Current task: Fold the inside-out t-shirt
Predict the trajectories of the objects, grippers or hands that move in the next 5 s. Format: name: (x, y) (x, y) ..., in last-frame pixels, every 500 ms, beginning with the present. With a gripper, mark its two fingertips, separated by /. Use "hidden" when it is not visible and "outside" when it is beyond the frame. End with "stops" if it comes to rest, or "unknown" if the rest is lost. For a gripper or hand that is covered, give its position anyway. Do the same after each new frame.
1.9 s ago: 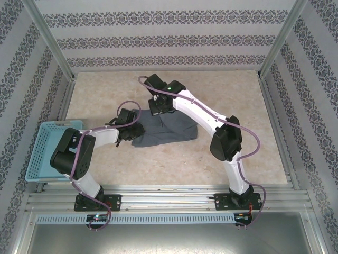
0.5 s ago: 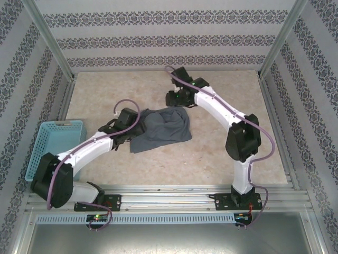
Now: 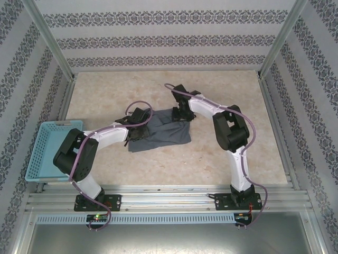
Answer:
dark grey t-shirt: (160, 130) (167, 132) stops
robot's left gripper: (139, 134)/(144, 133) (154, 117)/(158, 117) (150, 113)/(162, 114) (157, 116)/(167, 117) (156, 116)/(157, 116) (138, 123)/(140, 123) (142, 122)/(145, 121) (143, 122)/(147, 121) (146, 120)/(149, 119) (143, 115)/(157, 115) (149, 118)/(153, 118)
robot's right gripper: (176, 119)/(184, 120) (182, 148)/(190, 149) (188, 127)/(197, 129) (188, 125)/(196, 127) (187, 125)/(196, 127) (176, 116)/(185, 117) (166, 116)/(175, 115) (175, 114)/(176, 114) (187, 115)/(187, 115) (180, 110)/(180, 110) (179, 110)/(180, 110)

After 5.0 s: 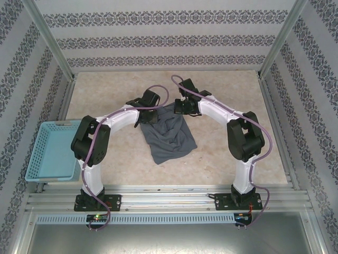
dark grey t-shirt: (168, 133) (167, 131) (167, 129) (166, 129) (167, 128) (169, 123) stops
robot's left gripper: (149, 118)/(153, 118) (134, 109)/(134, 109) (133, 111)/(133, 111) (132, 113)/(132, 113) (136, 109)/(136, 109) (138, 101)/(138, 101) (143, 96)/(143, 96) (140, 100)/(141, 99) (129, 105)/(137, 99) (141, 114)/(149, 108) (147, 108)/(151, 105)
robot's right gripper: (179, 110)/(180, 110) (188, 106)/(188, 106) (185, 98)/(187, 99) (176, 103)/(185, 102) (180, 101)/(180, 101) (184, 85)/(184, 85) (179, 80)/(180, 80) (179, 82)/(180, 82) (178, 85)/(187, 86) (178, 94)/(189, 95) (172, 100)/(180, 101)

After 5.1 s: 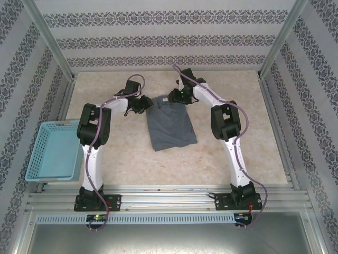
dark grey t-shirt: (170, 123) (170, 129) (166, 87) (168, 119) (170, 119) stops
robot's left gripper: (148, 108)/(151, 105) (148, 110)/(148, 110) (144, 72)/(145, 72) (149, 115)/(150, 115) (154, 112)/(154, 112) (149, 115)/(151, 114) (133, 116)/(140, 112) (150, 124)/(158, 121) (147, 129)/(156, 127) (147, 116)/(157, 113) (151, 117)/(159, 114)
robot's right gripper: (171, 101)/(178, 102) (177, 105)/(177, 105) (178, 67)/(178, 67) (180, 111)/(180, 111) (185, 107)/(185, 107) (181, 106)/(183, 106) (186, 99)/(197, 101) (175, 116)/(187, 117) (182, 117)/(193, 120) (173, 108)/(185, 109) (177, 107)/(187, 108)

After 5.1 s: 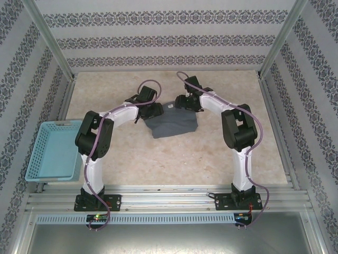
dark grey t-shirt: (172, 119) (171, 119) (168, 119) (195, 101) (208, 95) (218, 92) (228, 89) stops
robot's left gripper: (150, 114)/(159, 111) (125, 107)/(143, 103) (103, 117)/(123, 112) (104, 117)/(124, 112) (106, 117)/(126, 113) (108, 119)/(128, 117) (103, 115)/(123, 115) (100, 124)/(118, 125) (100, 117)/(118, 118) (98, 121)/(116, 121) (97, 120)/(115, 119)
robot's right gripper: (179, 105)/(189, 107) (171, 112)/(187, 110) (163, 125)/(179, 122) (189, 105)/(205, 105) (216, 99)/(232, 99) (224, 95)/(241, 95) (216, 98)/(235, 100) (214, 110)/(231, 114) (221, 111)/(240, 112) (221, 115)/(239, 116) (219, 116)/(237, 116)

